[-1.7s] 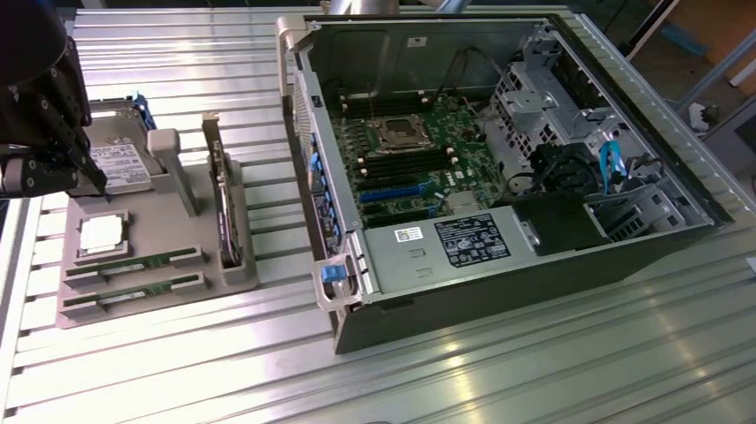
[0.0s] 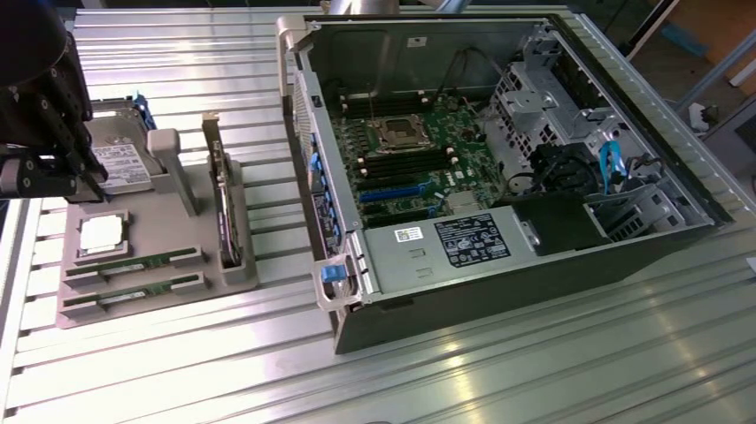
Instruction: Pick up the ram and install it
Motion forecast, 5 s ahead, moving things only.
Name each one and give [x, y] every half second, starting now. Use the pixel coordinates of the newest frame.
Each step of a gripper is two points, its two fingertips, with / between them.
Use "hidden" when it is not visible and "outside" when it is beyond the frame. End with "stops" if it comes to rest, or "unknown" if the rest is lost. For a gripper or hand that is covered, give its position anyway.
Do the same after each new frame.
gripper: [94, 177]/[91, 193] [95, 174]/[91, 198] [111, 196]/[108, 219] [115, 201]/[112, 224] [120, 207]/[117, 229] [125, 214]/[122, 236] [128, 218]/[126, 240] [132, 223]/[129, 245] [134, 227]/[132, 248] [138, 232]/[136, 253] [142, 238]/[140, 258]

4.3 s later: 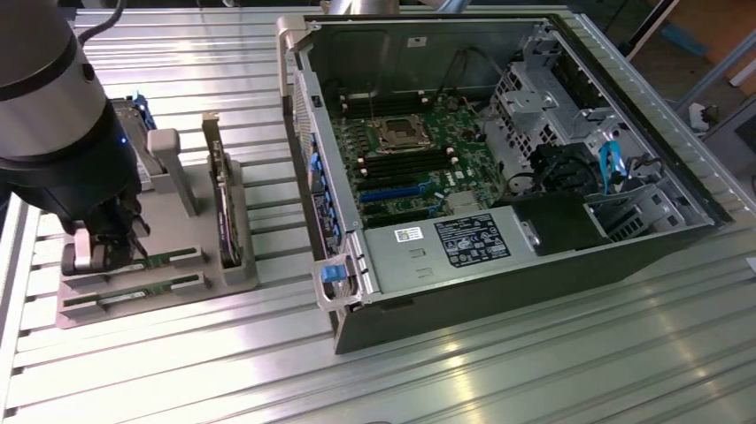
gripper: [136, 230]/[134, 251] [141, 236]/[139, 256] [143, 240]/[142, 260] [146, 243]/[144, 263] [148, 246]/[146, 266] [150, 248]/[148, 268] [150, 249]/[148, 268] [150, 252]/[149, 271] [150, 252]/[149, 272] [153, 255]/[151, 275] [154, 257]/[153, 277]

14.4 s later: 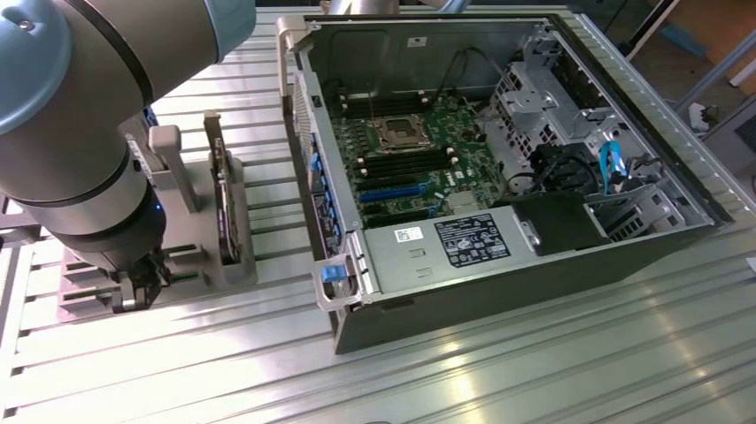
green RAM stick: [132, 290] [132, 289] [131, 288] [130, 288] [129, 287] [128, 286] [127, 285] [126, 284] [124, 282] [122, 280] [119, 276]
gripper: [158, 276]/[158, 278] [158, 275]/[158, 277] [157, 274]/[157, 276] [156, 274]/[156, 275] [155, 272]/[155, 274] [154, 271]/[154, 273] [153, 270]/[153, 272] [152, 269]/[152, 270] [151, 267]/[151, 269] [150, 265]/[150, 267] [147, 261]/[146, 263]

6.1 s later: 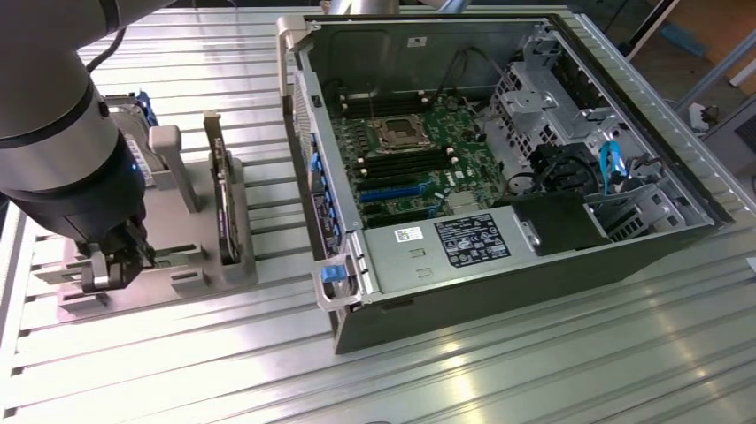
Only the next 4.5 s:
green RAM stick: [112, 269] [109, 265] [105, 262] [102, 259] [97, 255] [92, 251] [87, 247] [81, 243] [76, 238] [72, 234]
gripper: [142, 255]/[142, 257] [139, 253]/[139, 255] [136, 249]/[136, 251] [134, 245]/[134, 247] [131, 242]/[131, 244] [127, 237]/[127, 239] [123, 232]/[123, 235] [120, 228]/[120, 231] [115, 222]/[115, 224] [110, 216]/[110, 218]

